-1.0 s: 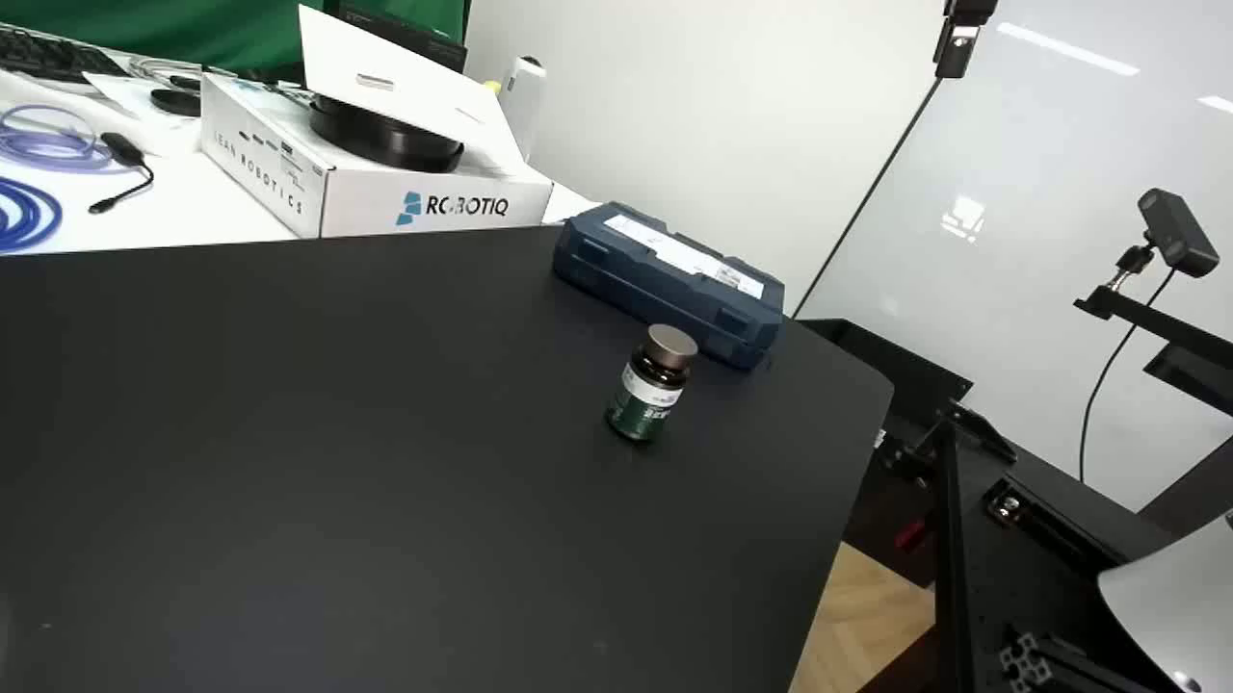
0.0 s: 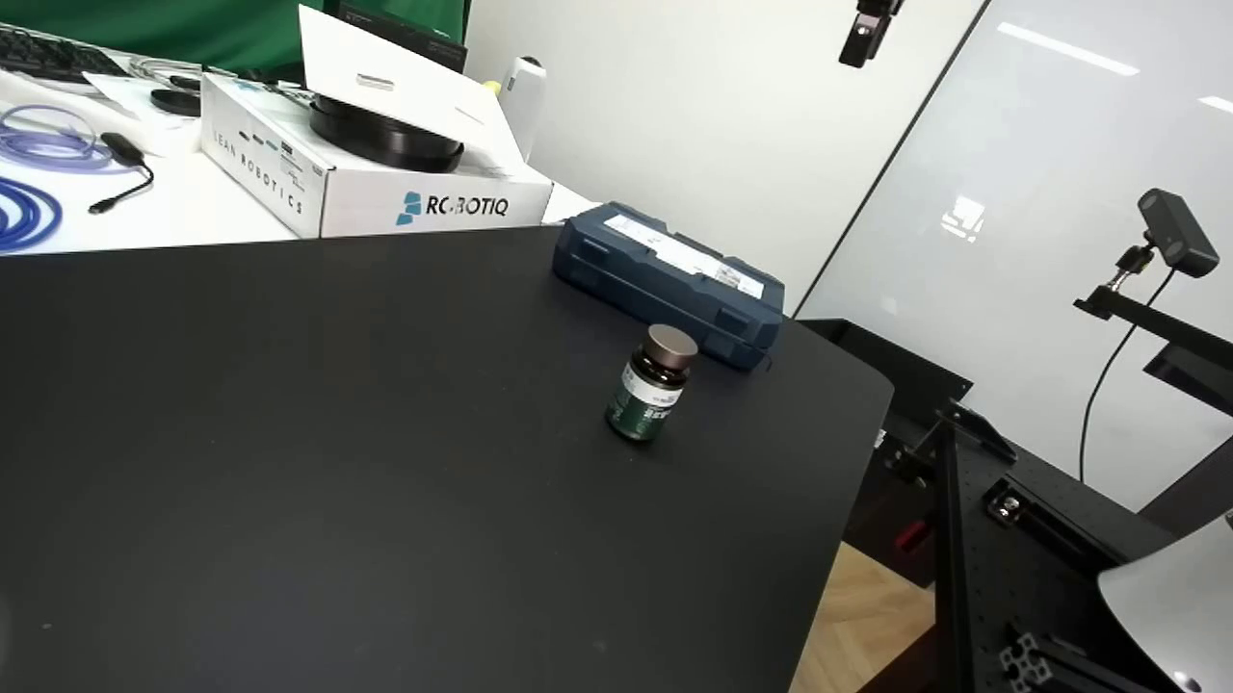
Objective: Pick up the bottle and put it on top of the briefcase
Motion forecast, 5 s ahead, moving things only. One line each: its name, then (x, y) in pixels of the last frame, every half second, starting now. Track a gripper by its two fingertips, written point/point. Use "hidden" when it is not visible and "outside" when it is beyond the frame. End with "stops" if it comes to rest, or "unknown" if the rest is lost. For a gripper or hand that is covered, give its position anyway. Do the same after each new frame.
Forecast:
small green bottle with brown cap: (651, 383) (651, 383) (651, 383) (651, 383) (651, 383) (651, 383) (650, 383) (649, 346) (675, 269) (714, 229) (723, 231)
gripper: (859, 56)/(848, 64) (765, 103)/(749, 110) (735, 146)/(719, 161) (713, 206)/(698, 227) (680, 308)/(666, 339) (674, 330)/(660, 363) (669, 346)/(660, 368) (664, 316)/(653, 334) (695, 220)/(682, 231) (735, 197)/(720, 203) (739, 201)/(722, 206)

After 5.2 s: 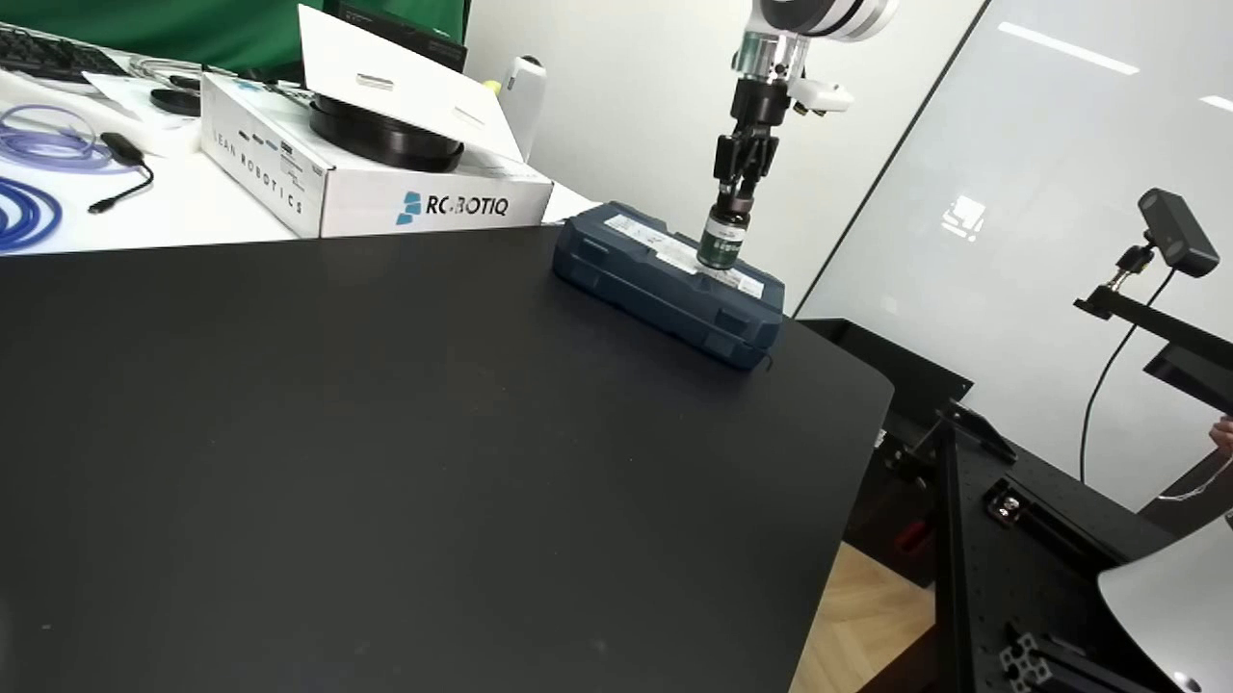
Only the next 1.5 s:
gripper: (741, 204)/(723, 208) (747, 215)/(730, 217) (751, 213)/(728, 213) (765, 147)/(737, 144)

